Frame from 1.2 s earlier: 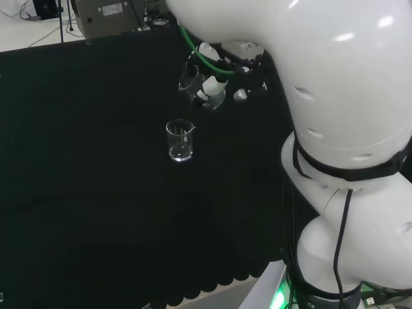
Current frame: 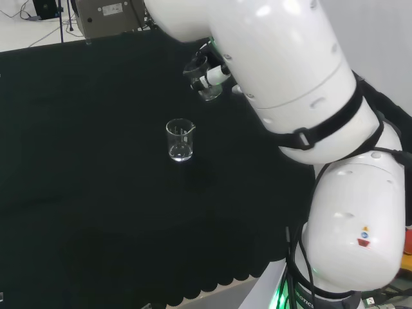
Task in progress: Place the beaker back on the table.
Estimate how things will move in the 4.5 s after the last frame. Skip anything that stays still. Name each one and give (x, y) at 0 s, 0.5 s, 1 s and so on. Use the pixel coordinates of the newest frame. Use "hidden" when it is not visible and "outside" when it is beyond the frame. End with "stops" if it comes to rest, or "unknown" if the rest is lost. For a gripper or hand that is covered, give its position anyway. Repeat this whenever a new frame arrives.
clear glass beaker: (203, 78) (194, 89) (188, 97) (188, 102) (188, 104) (193, 106) (197, 106) stops
robot's hand: (198, 76) (187, 87) (184, 92) (184, 99) (183, 101) (189, 103) (191, 103) (198, 100) (202, 85) (206, 61)

